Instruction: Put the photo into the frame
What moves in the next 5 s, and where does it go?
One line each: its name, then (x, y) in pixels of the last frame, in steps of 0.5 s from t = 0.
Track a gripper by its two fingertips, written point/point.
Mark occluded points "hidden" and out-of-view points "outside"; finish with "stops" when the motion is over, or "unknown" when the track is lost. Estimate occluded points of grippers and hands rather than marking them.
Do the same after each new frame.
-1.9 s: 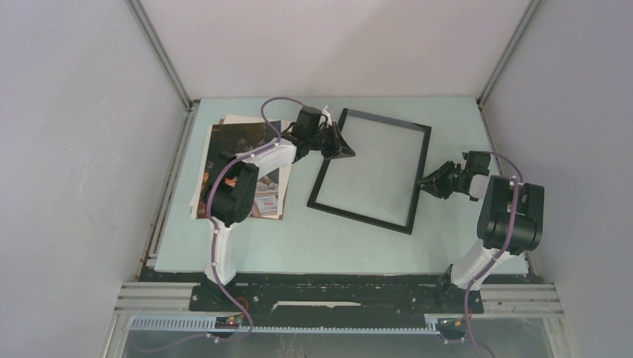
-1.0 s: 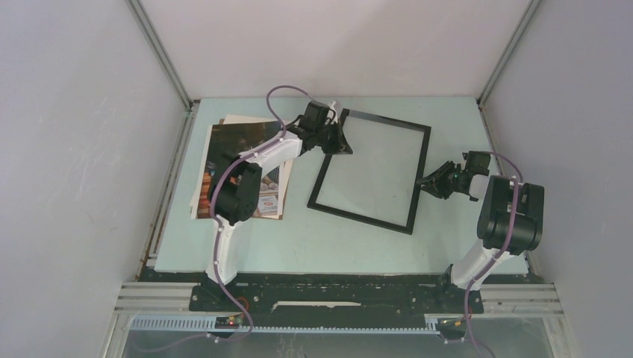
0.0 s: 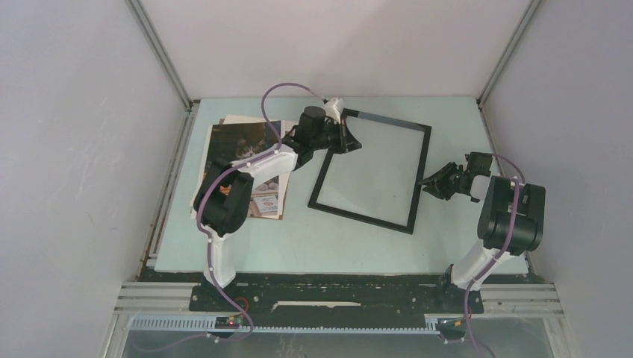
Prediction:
robot's left gripper: (361, 145)/(361, 145) (362, 147)/(362, 147) (365, 144)/(365, 144) (367, 144)/(367, 144) (372, 144)/(372, 144) (366, 144)/(366, 144) (358, 147)/(358, 147) (353, 152)/(354, 151) (345, 153)/(351, 151) (343, 142)/(347, 139) (351, 138)/(351, 138)

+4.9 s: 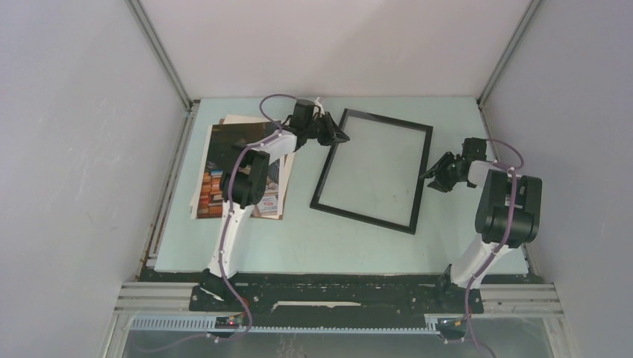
clear plastic sheet: (375, 169) (375, 167) (375, 164) (376, 162) (375, 160) (374, 158) (374, 155) (377, 154) stops
robot's left gripper: (348, 139)/(349, 139) (354, 141)/(354, 141) (359, 138)/(359, 138) (362, 137)/(362, 137) (361, 133)/(361, 133) (362, 126)/(362, 126) (368, 117)/(368, 117) (376, 116)/(376, 116) stops

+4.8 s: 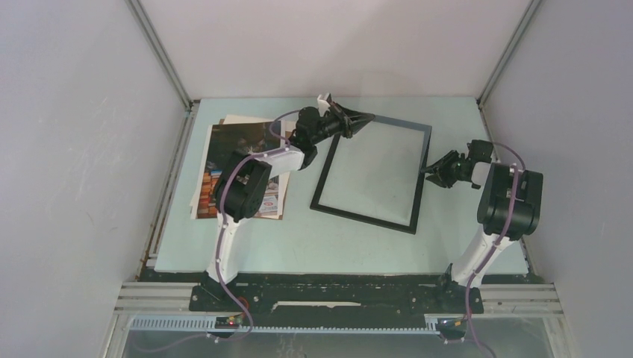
robot's left gripper: (374, 115)/(374, 115) (376, 115)/(376, 115) (375, 124)/(375, 124) (368, 122)/(368, 122) (367, 124)/(367, 124) (369, 123)/(369, 123) (369, 123)/(369, 123) stops

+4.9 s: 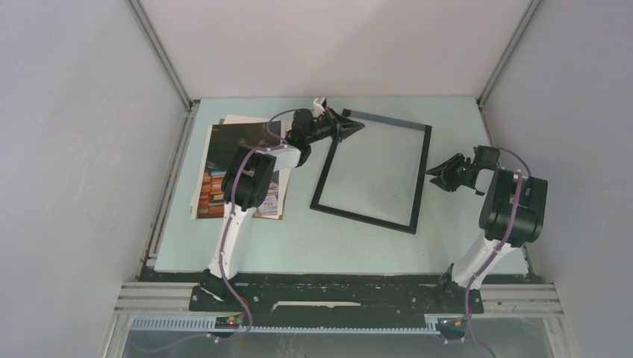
robot's left gripper: (364, 124)/(364, 124) (368, 123)/(368, 123) (368, 124)/(368, 124) (369, 121)/(369, 121) (363, 124)/(363, 124) (361, 133)/(361, 133) (356, 141)/(356, 141) (353, 146)/(353, 145) (349, 150)/(349, 150) (351, 149)/(351, 149) (356, 143)/(356, 143)
robot's right gripper: (428, 172)/(432, 179) (428, 172)/(432, 179) (427, 172)/(431, 179) (427, 172)/(431, 179) (427, 172)/(431, 180) (427, 172)/(431, 180) (423, 177)/(429, 186) (412, 188)/(420, 196) (417, 190)/(424, 199) (416, 187)/(421, 195) (417, 180)/(422, 188)

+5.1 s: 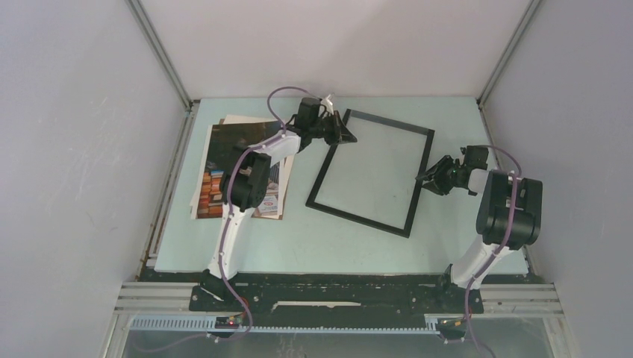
robot's left gripper: (357, 140)/(357, 140) (357, 131)/(357, 131) (354, 137)/(354, 137) (352, 143)/(356, 140) (344, 156)/(348, 152) (345, 159)/(345, 159) (344, 158)/(344, 158) (345, 147)/(345, 147) (345, 131)/(345, 131) (347, 133)/(347, 133) (342, 146)/(347, 143)

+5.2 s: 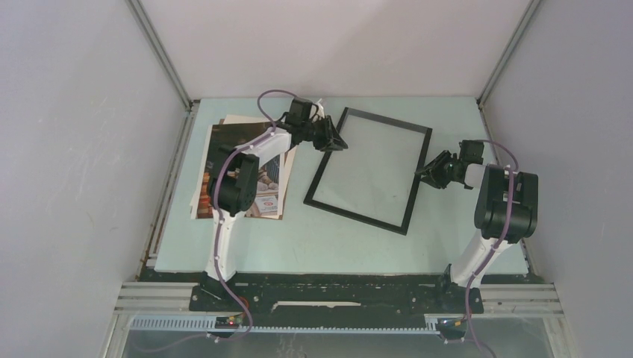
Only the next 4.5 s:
clear plastic sheet: (371, 167) (371, 167) (372, 167) (372, 167) (370, 165) (365, 162) (362, 162) (360, 164) (356, 161) (357, 159)
robot's left gripper: (344, 148)/(347, 146) (343, 148)/(348, 146) (347, 151)/(352, 149) (351, 154)/(352, 154) (348, 150)/(348, 150) (333, 146)/(333, 146) (332, 144)/(332, 144) (331, 155)/(331, 155) (332, 148)/(332, 148) (346, 134)/(346, 134)
robot's right gripper: (417, 173)/(421, 179) (417, 173)/(422, 179) (418, 173)/(423, 179) (419, 173)/(423, 179) (421, 174)/(425, 181) (411, 187)/(420, 195) (411, 196)/(421, 200) (415, 198)/(415, 198) (411, 197)/(420, 199) (422, 186)/(429, 194)

